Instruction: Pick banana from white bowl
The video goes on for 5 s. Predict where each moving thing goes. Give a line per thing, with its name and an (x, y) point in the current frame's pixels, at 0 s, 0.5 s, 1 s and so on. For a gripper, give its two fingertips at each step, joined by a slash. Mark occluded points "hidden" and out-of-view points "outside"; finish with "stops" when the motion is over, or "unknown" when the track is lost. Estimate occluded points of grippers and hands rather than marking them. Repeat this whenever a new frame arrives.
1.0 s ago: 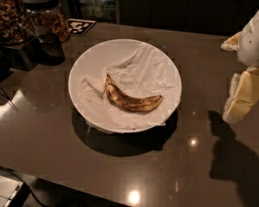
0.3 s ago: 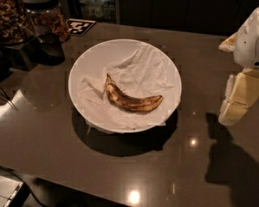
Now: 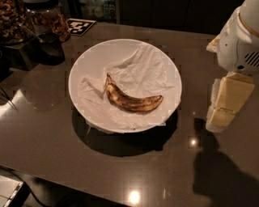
robot gripper with yellow fingers: (213, 130)/(208, 49) (196, 139)/(185, 50) (189, 136)/(178, 44) (155, 129)/(149, 45) (142, 124)/(139, 45) (134, 119)/(135, 47) (123, 111)/(129, 51) (125, 109)/(134, 61) (126, 110)/(135, 70) (128, 113)/(136, 77) (129, 117)/(136, 84)

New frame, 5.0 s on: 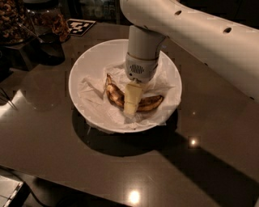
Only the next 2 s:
overripe brown banana: (130, 101) (131, 100) (131, 100) (131, 97) (133, 93)
robot gripper with yellow fingers: (129, 117)/(136, 84) (132, 112)/(136, 95) (134, 110)/(136, 98) (135, 108)/(138, 95) (140, 104)/(144, 90)

